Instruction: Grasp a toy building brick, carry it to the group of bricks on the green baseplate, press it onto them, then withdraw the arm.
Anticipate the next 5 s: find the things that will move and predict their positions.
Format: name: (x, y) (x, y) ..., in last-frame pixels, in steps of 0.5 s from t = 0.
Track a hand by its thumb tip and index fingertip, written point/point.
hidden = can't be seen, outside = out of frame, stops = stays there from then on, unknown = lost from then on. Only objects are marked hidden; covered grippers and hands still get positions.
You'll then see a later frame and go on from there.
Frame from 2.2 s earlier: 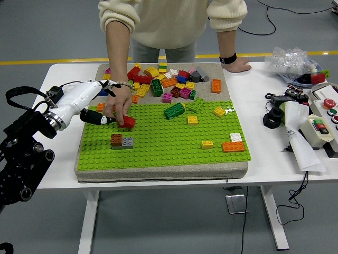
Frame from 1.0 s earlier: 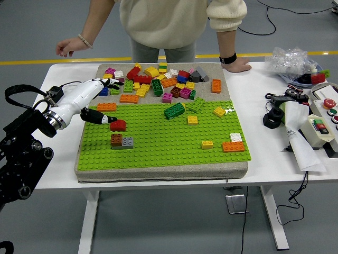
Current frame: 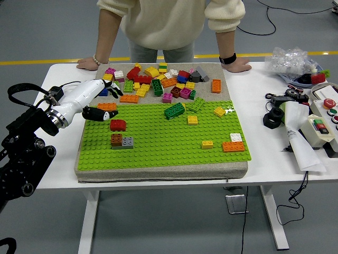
red curved toy brick: (118, 125) (118, 125) (118, 125) (118, 125) (118, 125) (117, 126) (117, 127) (117, 128) (117, 127) (117, 121) (117, 113)
white and black robot hand: (118, 112)/(123, 95) (119, 125)/(128, 95) (118, 129)/(126, 104) (118, 129)/(123, 112) (118, 130)/(124, 115) (118, 131)/(123, 117) (116, 132)/(122, 119) (115, 134)/(121, 121) (116, 132)/(121, 120) (115, 126)/(120, 115) (115, 119)/(120, 107)
human hand on the left: (89, 69)/(77, 67) (89, 69)/(77, 67) (89, 69)/(77, 67) (85, 64)/(74, 62) (121, 86)/(106, 93) (149, 112)/(128, 123) (137, 90)/(121, 97) (114, 59)/(106, 60) (85, 70)/(71, 69) stops

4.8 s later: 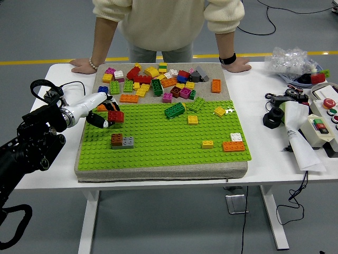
red curved toy brick: (116, 117) (118, 107) (126, 116) (134, 124) (133, 133) (133, 137) (132, 138) (130, 139) stops
white and black robot hand: (115, 122)/(119, 111) (116, 113)/(121, 101) (124, 123)/(130, 110) (132, 130)/(138, 117) (130, 139)/(137, 126) (131, 143)/(137, 130) (130, 144)/(136, 131) (129, 145)/(135, 132) (129, 145)/(134, 133) stops

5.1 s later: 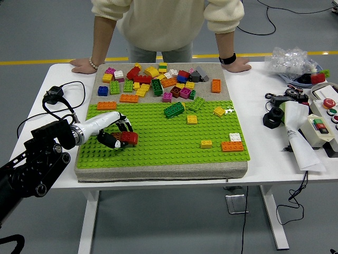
white and black robot hand: (128, 143)/(132, 131) (128, 143)/(132, 131) (128, 143)/(132, 131) (128, 143)/(131, 131) (127, 144)/(130, 132) (128, 143)/(130, 131) (129, 146)/(132, 132) (130, 145)/(135, 125) (133, 145)/(138, 118) (134, 147)/(139, 121) (136, 148)/(141, 125)

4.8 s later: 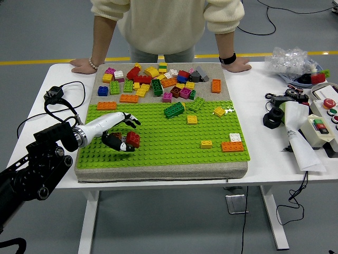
white and black robot hand: (135, 149)/(140, 124) (137, 145)/(142, 126) (137, 145)/(143, 127) (136, 143)/(143, 128) (135, 142)/(141, 130) (134, 140)/(139, 129) (132, 138)/(137, 127) (130, 139)/(133, 128) (127, 139)/(131, 129) (126, 140)/(129, 130) (126, 141)/(128, 131)
human hand on the left: (84, 72)/(72, 71) (84, 72)/(72, 71) (84, 72)/(72, 71) (84, 72)/(72, 71) (84, 72)/(72, 71) (84, 72)/(72, 71) (84, 72)/(72, 71) (84, 72)/(72, 71) (84, 72)/(72, 71) (84, 72)/(72, 71) (70, 58)/(60, 59)
human hand on the right: (251, 67)/(249, 60) (251, 67)/(249, 60) (251, 67)/(249, 60) (251, 67)/(249, 60) (251, 67)/(249, 60) (251, 67)/(249, 60) (251, 67)/(249, 60) (251, 67)/(249, 60) (251, 67)/(249, 60) (251, 67)/(249, 60) (246, 56)/(255, 56)

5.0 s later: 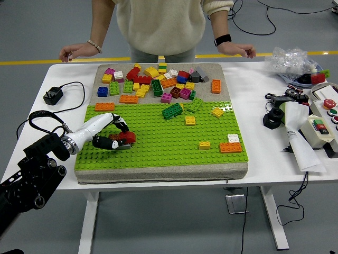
white and black robot hand: (126, 141)/(128, 131) (126, 141)/(128, 131) (125, 142)/(129, 129) (125, 143)/(129, 128) (125, 143)/(129, 128) (124, 143)/(128, 128) (124, 143)/(128, 127) (124, 138)/(128, 120) (130, 142)/(126, 124) (132, 147)/(125, 129) (133, 150)/(125, 133)
human hand on the left: (70, 58)/(60, 59) (90, 105)/(85, 112) stops
human hand on the right: (246, 56)/(255, 56) (220, 98)/(236, 111) (220, 102)/(236, 113) stops

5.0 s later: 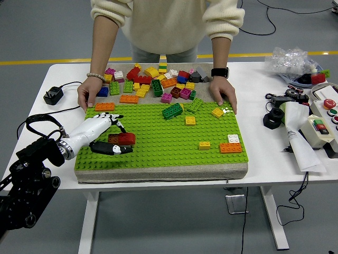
white and black robot hand: (133, 150)/(125, 133) (134, 153)/(126, 135) (132, 155)/(125, 137) (131, 156)/(124, 138) (130, 152)/(124, 135) (130, 134)/(123, 117) (105, 97)/(94, 81) (77, 66)/(73, 60) (62, 57)/(61, 54) (60, 57)/(59, 53) (66, 58)/(65, 55)
human hand on the left: (90, 106)/(86, 112) (90, 106)/(86, 112) (90, 106)/(86, 112) (90, 107)/(86, 112) (89, 105)/(85, 111) (82, 97)/(81, 106) (46, 36)/(47, 43) outside outside outside outside
human hand on the right: (220, 104)/(236, 114) (220, 104)/(236, 114) (220, 104)/(236, 114) (220, 104)/(236, 114) (221, 103)/(236, 114) (224, 99)/(236, 114) (225, 66)/(229, 77) outside outside outside outside

